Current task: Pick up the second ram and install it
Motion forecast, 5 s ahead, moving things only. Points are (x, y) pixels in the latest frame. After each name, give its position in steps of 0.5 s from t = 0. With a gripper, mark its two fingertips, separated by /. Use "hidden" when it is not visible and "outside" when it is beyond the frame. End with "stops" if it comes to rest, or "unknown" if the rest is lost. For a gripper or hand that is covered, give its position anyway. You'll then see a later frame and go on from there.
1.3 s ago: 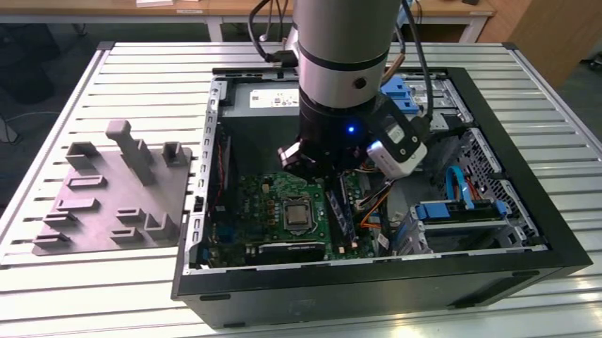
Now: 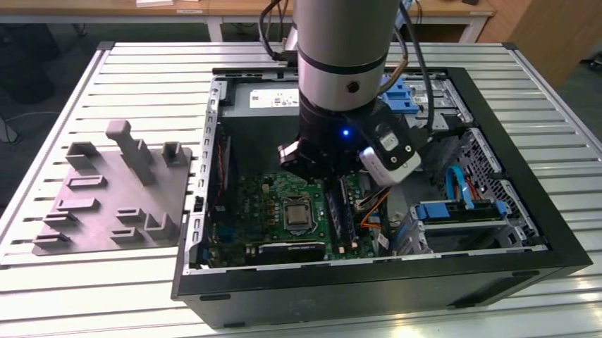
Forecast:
RAM stick: (330, 193) (331, 194) (331, 195) (332, 196) (333, 198) (334, 200) stops

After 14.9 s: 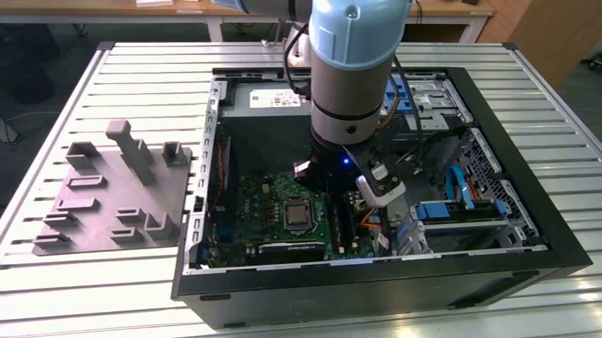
gripper: (336, 202)/(334, 202) (336, 202)/(334, 202) (337, 203)/(334, 203) (337, 203)/(335, 203) (337, 203)/(335, 204) (337, 205)/(335, 205) (337, 205)/(335, 205) (338, 205)/(334, 205) (342, 203)/(331, 204) (343, 196)/(333, 197) (340, 189)/(338, 190)

